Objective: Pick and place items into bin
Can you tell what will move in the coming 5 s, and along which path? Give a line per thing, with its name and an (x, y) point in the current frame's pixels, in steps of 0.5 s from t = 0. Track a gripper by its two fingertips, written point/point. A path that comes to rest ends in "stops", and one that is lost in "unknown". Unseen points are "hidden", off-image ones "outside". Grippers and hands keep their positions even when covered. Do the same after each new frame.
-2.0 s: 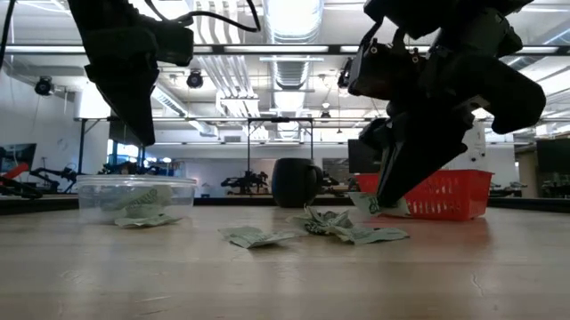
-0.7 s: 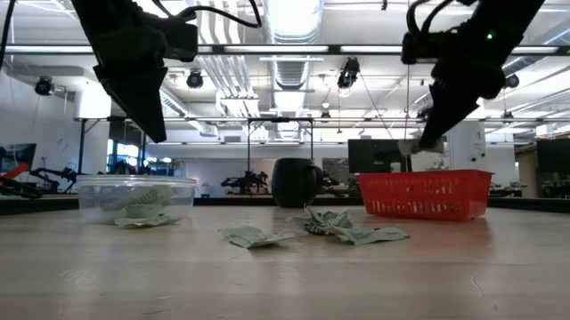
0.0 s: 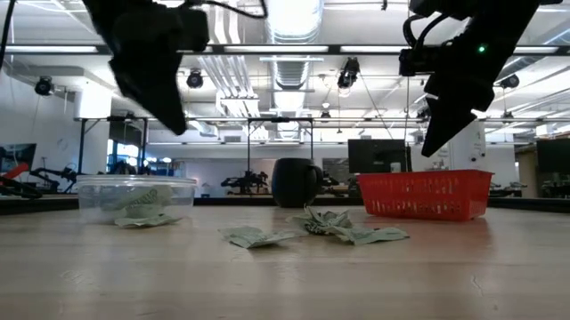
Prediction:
crumpled dollar bill: (255, 236) (255, 236) (255, 236) (255, 236) (256, 236) (257, 235) (258, 234) (258, 209) (235, 169) (196, 118) (155, 140)
robot's left gripper: (180, 131)/(183, 128) (249, 91)/(250, 84) (232, 160)/(217, 148) (257, 189)/(237, 185) (267, 193)/(239, 195) (256, 222)/(218, 230) (265, 236)/(239, 243) (256, 226)/(248, 228) (242, 172)/(238, 171) (192, 124)/(189, 125) (151, 141)/(149, 142)
robot's right gripper: (425, 155)/(426, 152) (401, 134)/(400, 137) (391, 113)/(388, 119) (407, 113)/(402, 120) (417, 117)/(410, 124) (416, 117)/(410, 123) (418, 118)/(412, 124) (418, 119)/(413, 124) (417, 120)/(412, 124) (408, 119)/(404, 123) (401, 116)/(398, 120)

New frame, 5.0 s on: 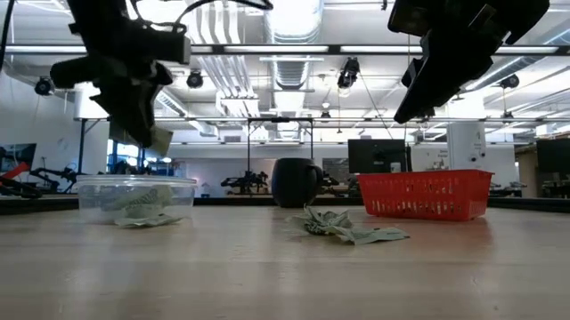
crumpled dollar bill: (155, 140) (138, 200) stops
crumpled dollar bill: (335, 223) (335, 223) (335, 223) (335, 223) (336, 222) (337, 221) (335, 221) (330, 216) (331, 159) (362, 143) (399, 141)
robot's left gripper: (151, 141)/(149, 142) (150, 143)/(144, 147) (146, 130)/(144, 130) (148, 123)/(146, 121) (152, 123)/(151, 120) (155, 124)/(154, 121) (157, 123)/(156, 121) (157, 123)/(156, 121) (157, 123)/(156, 121) (161, 122)/(161, 119) (166, 120)/(166, 116)
robot's right gripper: (401, 116)/(398, 120) (386, 97)/(383, 102) (356, 143)/(352, 148) (331, 187)/(328, 189) (330, 201)/(328, 199) (338, 224)/(334, 220) (339, 229)/(336, 227) (337, 225)/(336, 224) (331, 160)/(330, 160) (392, 121)/(391, 120) (426, 136)/(426, 136)

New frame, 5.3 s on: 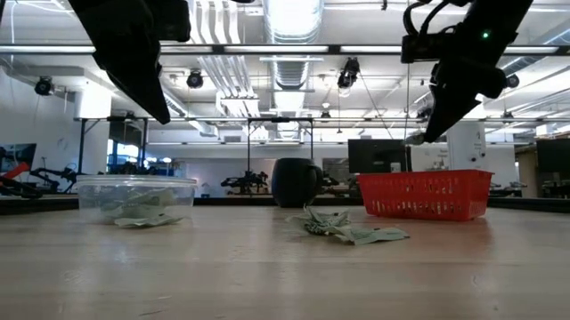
crumpled dollar bill: (147, 220) (147, 220) (147, 220) (147, 220) (147, 220) (148, 220) (155, 222) (168, 224) (172, 224) (176, 224) (179, 224)
robot's left gripper: (167, 119)/(167, 116) (164, 114)/(159, 105) (169, 126)/(151, 121) (162, 199)/(143, 203) (158, 203)/(140, 209) (162, 206)/(144, 213) (163, 222)/(144, 230) (208, 199)/(193, 203) (180, 199)/(159, 204) (176, 207)/(151, 215) (188, 208)/(162, 216)
robot's right gripper: (427, 141)/(427, 140) (425, 141)/(425, 138) (408, 132)/(409, 131) (406, 131)/(407, 130) (401, 129)/(402, 128) (399, 128)/(400, 127) (398, 127)/(399, 127) (396, 126)/(398, 126) (397, 126)/(398, 126) (396, 126)/(398, 126) (399, 132)/(400, 132)

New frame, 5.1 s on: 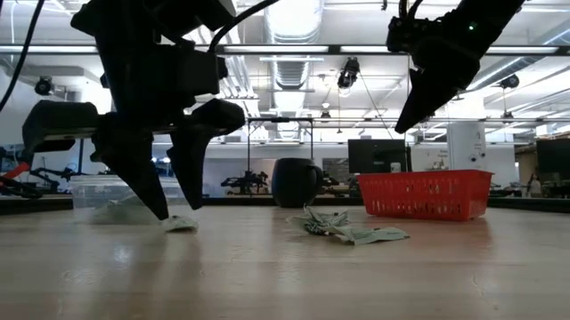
crumpled dollar bill: (180, 224) (175, 225) (179, 226) (196, 212) (212, 197) (229, 183) (223, 131) (183, 132) (153, 157) (149, 164) (144, 192)
robot's left gripper: (194, 206)/(168, 214) (178, 219)/(150, 227) (184, 220)/(159, 227) (178, 222)/(169, 225) (187, 215)/(187, 215) (223, 182)/(223, 182) (227, 120)/(227, 120) (176, 129)/(176, 129) (151, 154)/(151, 154) (154, 158)/(154, 158) (157, 156)/(152, 159)
robot's right gripper: (398, 132)/(399, 131) (397, 132)/(398, 132) (395, 131)/(396, 131) (395, 131)/(396, 131) (395, 131)/(396, 131) (395, 131)/(396, 131) (396, 131)/(396, 131) (396, 131)/(396, 131) (395, 131)/(396, 131) (389, 127)/(390, 128) (375, 115)/(376, 117)

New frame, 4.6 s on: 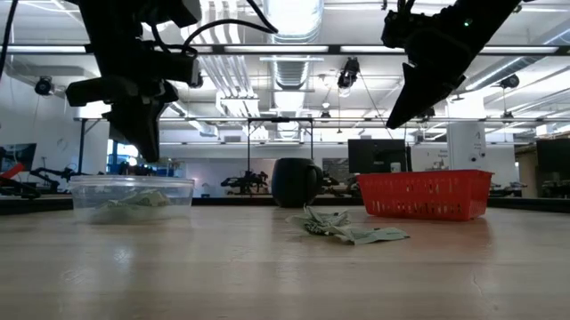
crumpled dollar bill: (150, 164) (142, 199) stops
crumpled dollar bill: (317, 219) (317, 219) (317, 219) (317, 219) (317, 218) (317, 217) (318, 216) (317, 214) (316, 210) (303, 164) (370, 137)
robot's left gripper: (154, 158)/(154, 158) (157, 156)/(152, 159) (163, 137)/(162, 137) (211, 85)/(212, 77) (210, 86)/(211, 78) (212, 87)/(213, 78) (211, 90)/(212, 81) (211, 90)/(212, 82) (211, 90)/(212, 82) (214, 86)/(216, 78) (216, 85)/(217, 77)
robot's right gripper: (389, 127)/(390, 127) (364, 99)/(363, 103) (339, 128)/(336, 133) (316, 181)/(316, 183) (307, 200)/(308, 198) (310, 203)/(310, 201) (306, 202)/(307, 201) (303, 226)/(304, 226) (303, 219)/(304, 219) (292, 165)/(292, 165) (356, 139)/(356, 139)

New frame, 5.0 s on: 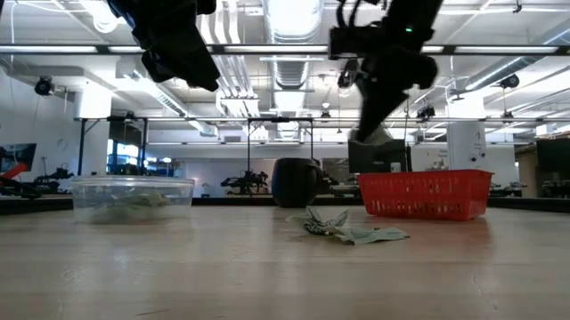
crumpled dollar bill: (370, 137) (420, 146) hidden hidden hidden hidden hidden hidden hidden hidden hidden
crumpled dollar bill: (321, 223) (321, 223) (321, 223) (321, 223) (321, 223) (321, 223) (321, 223) (321, 223) (327, 212) (306, 173) (250, 140)
robot's left gripper: (216, 85)/(217, 77) (219, 82)/(221, 72) (231, 69)/(233, 58) (262, 55)/(263, 40) (277, 137)/(274, 129) (302, 185)/(299, 182) (302, 210)/(300, 210) (312, 220)/(311, 220) (313, 216)/(313, 216) (328, 148)/(329, 148) (248, 139)/(248, 139)
robot's right gripper: (356, 139)/(356, 139) (410, 151)/(410, 151) (416, 163)/(416, 160) (398, 125)/(398, 125) (410, 61)/(405, 68) (428, 43)/(422, 50) (433, 38)/(428, 45) stops

